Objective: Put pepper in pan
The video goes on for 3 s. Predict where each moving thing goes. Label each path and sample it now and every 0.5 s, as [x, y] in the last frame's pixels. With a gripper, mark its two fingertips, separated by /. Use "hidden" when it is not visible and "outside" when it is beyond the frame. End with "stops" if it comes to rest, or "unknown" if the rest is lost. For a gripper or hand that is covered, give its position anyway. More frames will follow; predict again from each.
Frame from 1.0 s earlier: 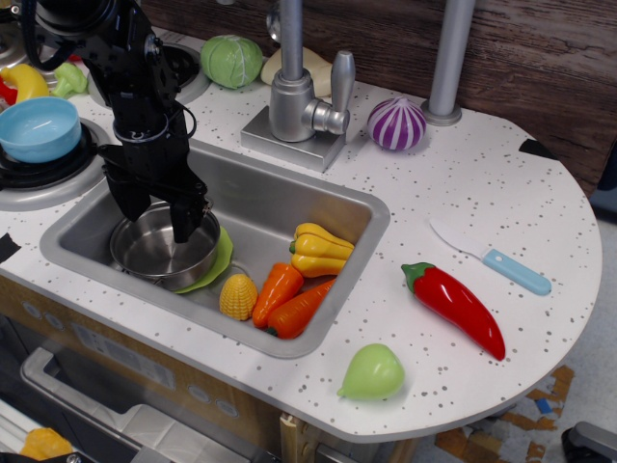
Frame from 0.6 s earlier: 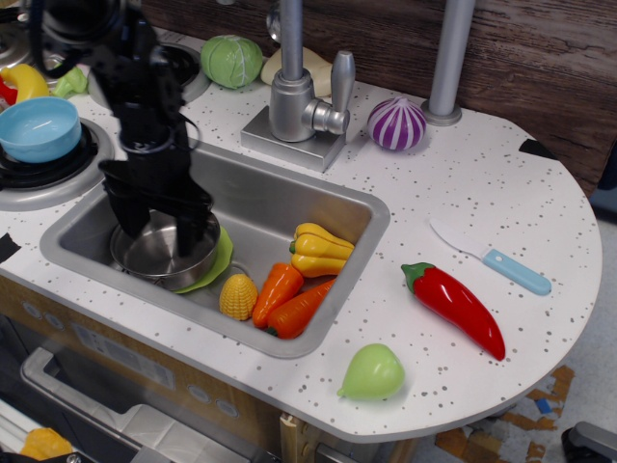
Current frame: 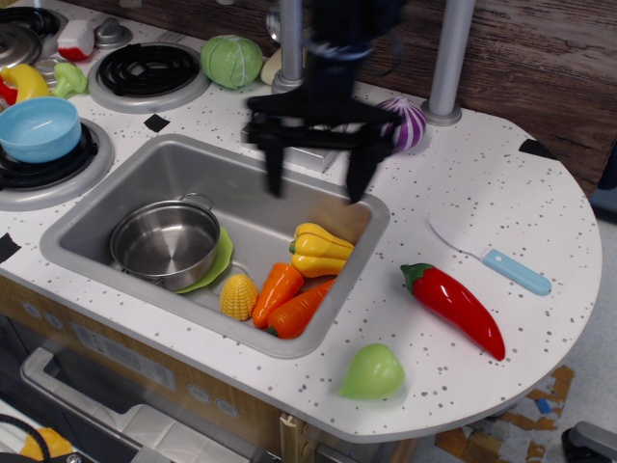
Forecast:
red chili pepper: [456, 306] [456, 306] [463, 299] [414, 263] [308, 183] [229, 209] [150, 234]
black robot gripper: [276, 196]/[355, 202] [420, 292]/[486, 279] [449, 339]/[505, 320] [407, 294]/[450, 284] [281, 209]/[322, 214] [195, 217]/[243, 226] [108, 224]/[164, 237]

